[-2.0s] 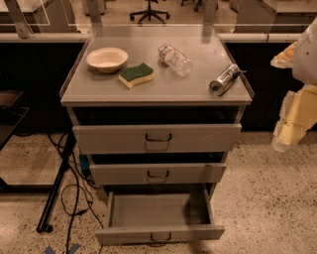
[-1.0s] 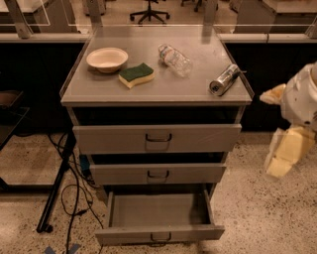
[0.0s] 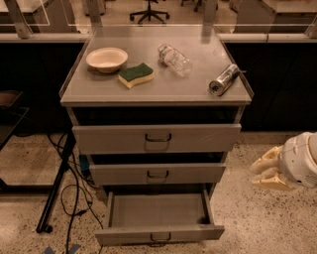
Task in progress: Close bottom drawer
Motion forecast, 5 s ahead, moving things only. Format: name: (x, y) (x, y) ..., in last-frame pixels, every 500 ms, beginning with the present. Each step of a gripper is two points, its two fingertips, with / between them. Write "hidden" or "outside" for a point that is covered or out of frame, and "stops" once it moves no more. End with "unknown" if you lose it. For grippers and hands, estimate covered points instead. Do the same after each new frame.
white gripper with yellow fingers: (251, 169)/(253, 183) (249, 169)/(250, 180) (247, 169)/(248, 177) (244, 172)/(245, 177) (239, 178)/(239, 184) (234, 184)/(234, 192) (217, 212)/(218, 218) (210, 223)/(210, 227) (204, 232)/(204, 235) (200, 231)/(200, 234) (195, 228)/(195, 231)

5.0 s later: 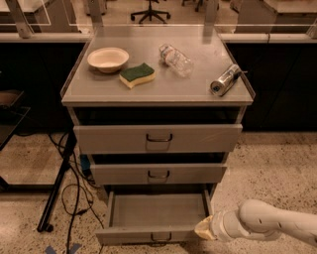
gray drawer with black handle: (159, 215) (159, 215) (159, 215) (159, 215) (159, 215) (159, 215) (159, 215) (159, 215) (159, 215) (159, 212) (158, 204)
white gripper with yellow fingers: (195, 228)/(195, 231) (191, 229)/(191, 232) (190, 233)/(190, 236) (190, 234)/(190, 237) (189, 240)/(189, 243) (184, 242)/(184, 245) (177, 240)/(177, 243) (178, 240)/(178, 243) (177, 238)/(175, 247) (175, 231)/(170, 250) (173, 215)/(167, 247)

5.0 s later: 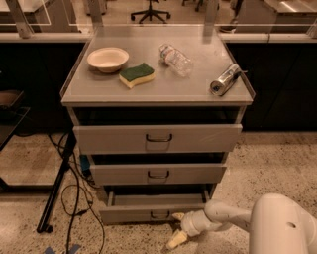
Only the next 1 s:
white gripper with yellow fingers: (173, 215)/(167, 247) (168, 206)/(167, 221) (168, 200)/(167, 205)

